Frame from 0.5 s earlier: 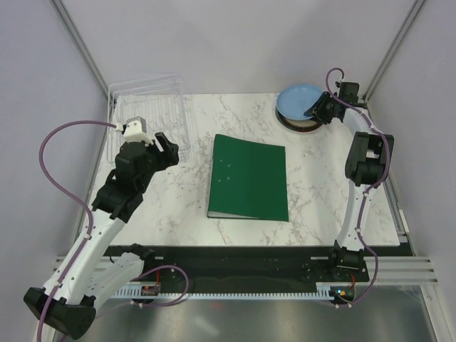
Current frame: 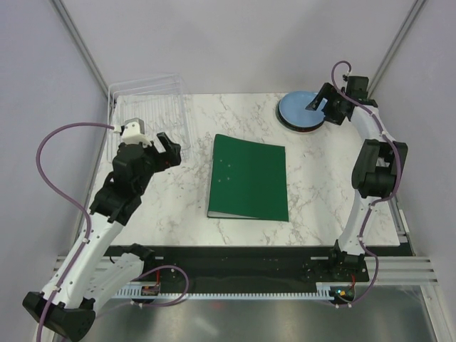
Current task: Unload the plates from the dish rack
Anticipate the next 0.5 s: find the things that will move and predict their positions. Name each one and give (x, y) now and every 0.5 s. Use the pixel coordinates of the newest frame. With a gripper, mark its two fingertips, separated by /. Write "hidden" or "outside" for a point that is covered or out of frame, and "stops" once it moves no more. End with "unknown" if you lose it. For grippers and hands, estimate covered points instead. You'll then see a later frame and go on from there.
robot's right gripper: (308, 108)/(323, 118) (311, 121)/(330, 128)

